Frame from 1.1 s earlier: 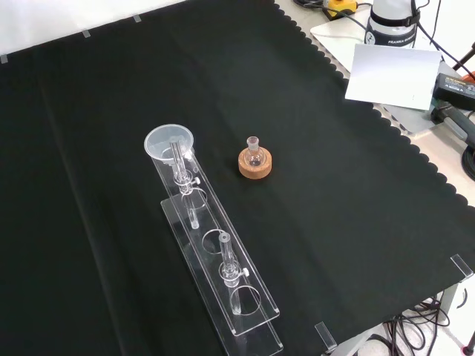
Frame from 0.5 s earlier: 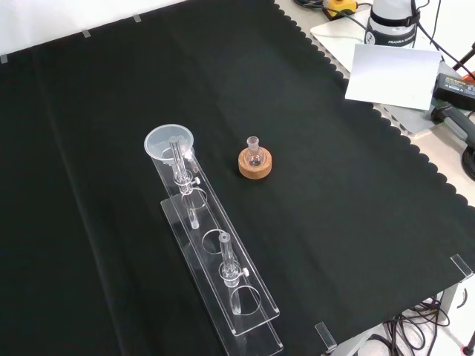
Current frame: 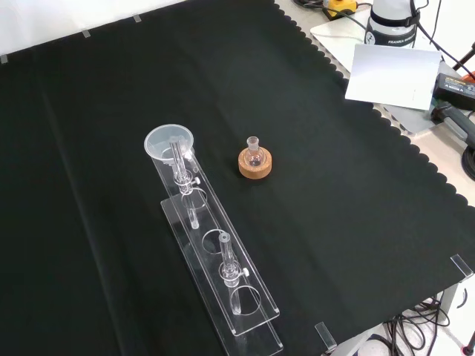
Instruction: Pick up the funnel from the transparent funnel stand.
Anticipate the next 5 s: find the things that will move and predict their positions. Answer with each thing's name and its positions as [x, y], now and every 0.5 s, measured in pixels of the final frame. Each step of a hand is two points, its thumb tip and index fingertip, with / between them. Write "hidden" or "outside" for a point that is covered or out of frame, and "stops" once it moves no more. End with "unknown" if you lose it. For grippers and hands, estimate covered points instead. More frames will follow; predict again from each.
five-fingered robot hand: outside outside outside outside [190, 64]/[121, 53] [196, 106]/[123, 102] [205, 124]/[133, 124] [208, 135]/[135, 139] [209, 144]/[136, 151] [209, 150]/[136, 158] [205, 153]/[136, 161]

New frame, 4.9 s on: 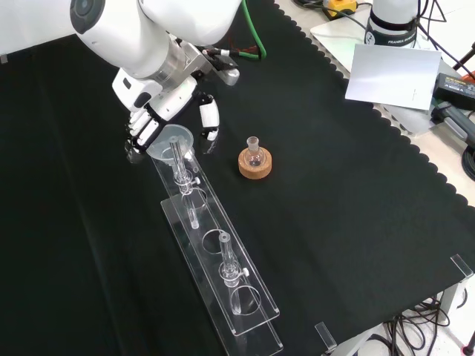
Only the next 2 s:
translucent plastic funnel: [170, 148] [174, 148] [175, 130] [187, 100] [204, 81]
five-fingered robot hand: [206, 153]/[135, 162] [203, 154]/[141, 160] [203, 140]/[139, 138] [214, 112]/[148, 104] [230, 95]/[165, 84]

